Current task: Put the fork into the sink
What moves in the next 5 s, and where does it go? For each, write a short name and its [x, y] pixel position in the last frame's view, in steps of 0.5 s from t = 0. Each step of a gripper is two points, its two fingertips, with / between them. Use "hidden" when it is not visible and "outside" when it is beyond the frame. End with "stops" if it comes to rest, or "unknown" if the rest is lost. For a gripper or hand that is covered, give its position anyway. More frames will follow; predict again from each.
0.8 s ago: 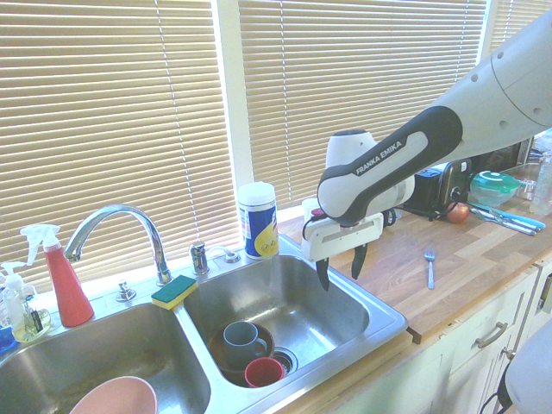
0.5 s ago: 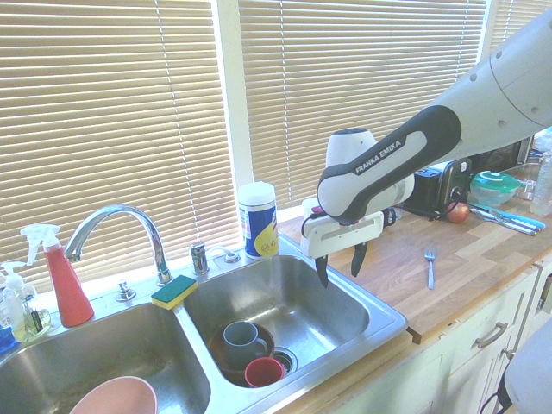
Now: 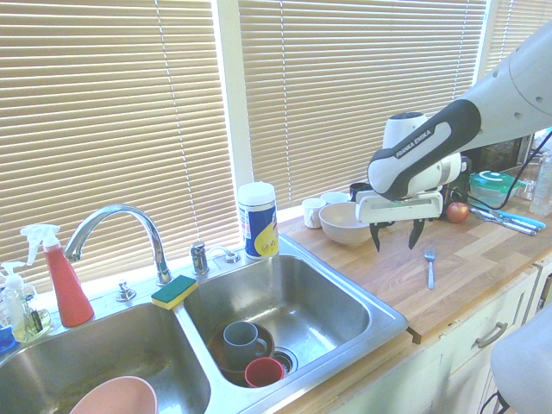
silver fork: [430, 268] [430, 268] [428, 268] [426, 268] [423, 268] [417, 254] [387, 223] [321, 255] [277, 309] [284, 334] [285, 347]
robot gripper: [379, 252]/[411, 249] [400, 265]/[433, 269] [406, 265]/[432, 269] [412, 264]/[429, 267] [416, 264]/[425, 266] [416, 251]/[420, 252] [385, 221]/[389, 221] [317, 251]/[321, 250] [272, 304]/[275, 303] [280, 330]/[283, 329] [282, 344]/[286, 342]

